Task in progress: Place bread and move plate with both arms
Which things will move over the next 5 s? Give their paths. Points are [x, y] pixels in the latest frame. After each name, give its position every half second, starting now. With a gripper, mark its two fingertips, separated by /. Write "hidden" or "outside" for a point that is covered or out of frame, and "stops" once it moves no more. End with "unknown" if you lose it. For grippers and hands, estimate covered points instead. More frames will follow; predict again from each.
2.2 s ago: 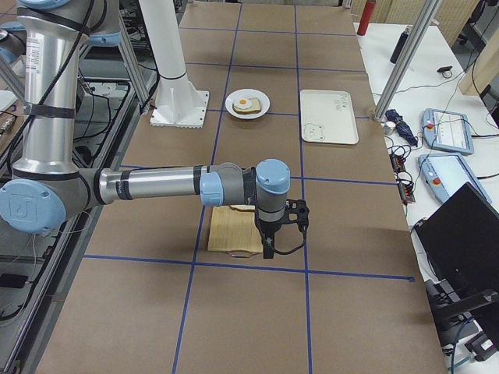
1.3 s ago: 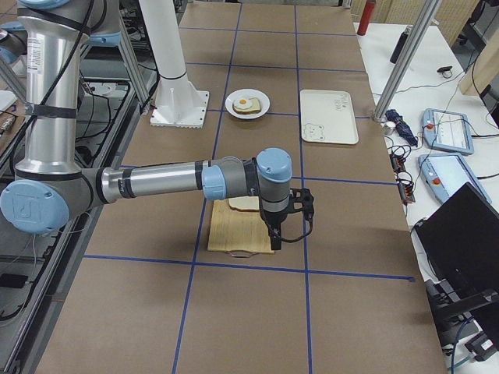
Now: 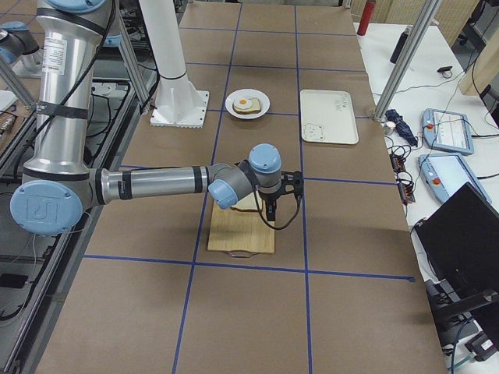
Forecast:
robot's right gripper: [273, 195]/[273, 218] [263, 194]/[261, 214] [254, 195]/[253, 211] [249, 201]/[249, 214] [248, 205]/[248, 211] [247, 205]/[247, 208] [246, 204]/[246, 205] [248, 200]/[248, 200] [253, 189]/[253, 189] [272, 162]/[272, 162] [284, 113]/[284, 114]

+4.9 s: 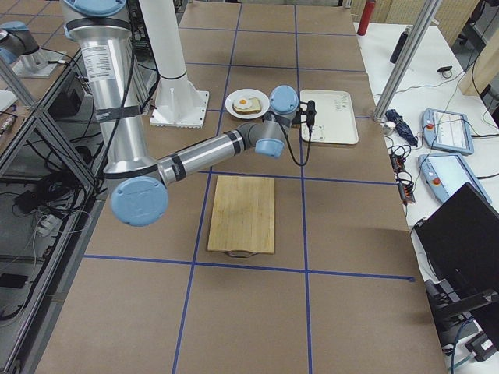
robot's left gripper: outside outside outside outside outside outside outside outside outside [294, 8]/[288, 12] [277, 37]/[276, 36]
robot's right gripper: [284, 123]/[284, 124] [269, 93]/[269, 94] [247, 95]/[247, 95] [240, 102]/[240, 103] [246, 105]/[246, 106] [250, 105]/[251, 107] [267, 95]/[269, 109] [303, 119]/[304, 136] [306, 170]/[314, 188] [277, 220]/[284, 244] [265, 236]/[269, 261]

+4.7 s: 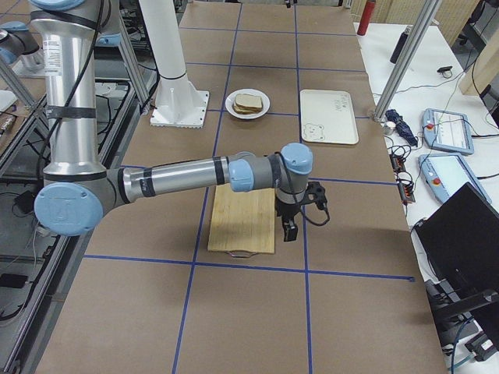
plain bread slice: [248, 101] [248, 101] [248, 101] [248, 101] [248, 101] [248, 101] [248, 102] [248, 102] [248, 102] [251, 102] [264, 99]
round white plate: [247, 104] [247, 104] [247, 104] [247, 104] [247, 104] [247, 104] [247, 104] [247, 105] [247, 105] [251, 105] [263, 103]
bread slice with fried egg: [246, 105] [246, 105] [246, 105] [246, 105] [246, 105] [246, 105] [246, 106] [246, 106] [246, 107] [250, 107] [262, 105]
robot's left gripper: [286, 22]/[283, 23] [270, 51]/[270, 49] [250, 77]/[249, 73] [246, 88]/[245, 85] [246, 90]/[246, 89] [245, 89]/[244, 88] [245, 92]/[245, 90] stops

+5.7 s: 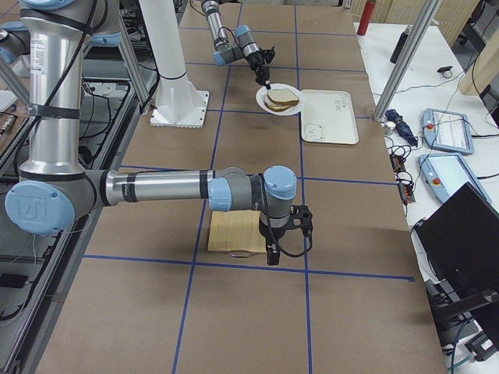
plain bread slice: [282, 96] [307, 98] [331, 100] [331, 104] [332, 108] stops
round white plate: [281, 100] [305, 102] [328, 104] [329, 107] [330, 111] stops
bread slice with fried egg: [280, 101] [304, 103] [327, 105] [329, 109] [330, 112] stops
robot's left gripper: [265, 91]/[265, 91] [295, 90]/[296, 89] [311, 97]/[311, 96] [314, 103]/[314, 103] [312, 104]/[317, 101] [300, 91]/[308, 89] [292, 68]/[292, 76] [300, 36]/[294, 47] [302, 11]/[295, 20] outside/[288, 8] outside/[279, 5]

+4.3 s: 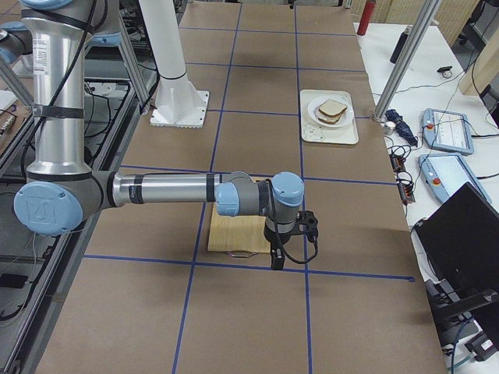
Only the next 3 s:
robot's left gripper: [296, 2]/[291, 11] outside/[282, 5] outside/[275, 3] stops

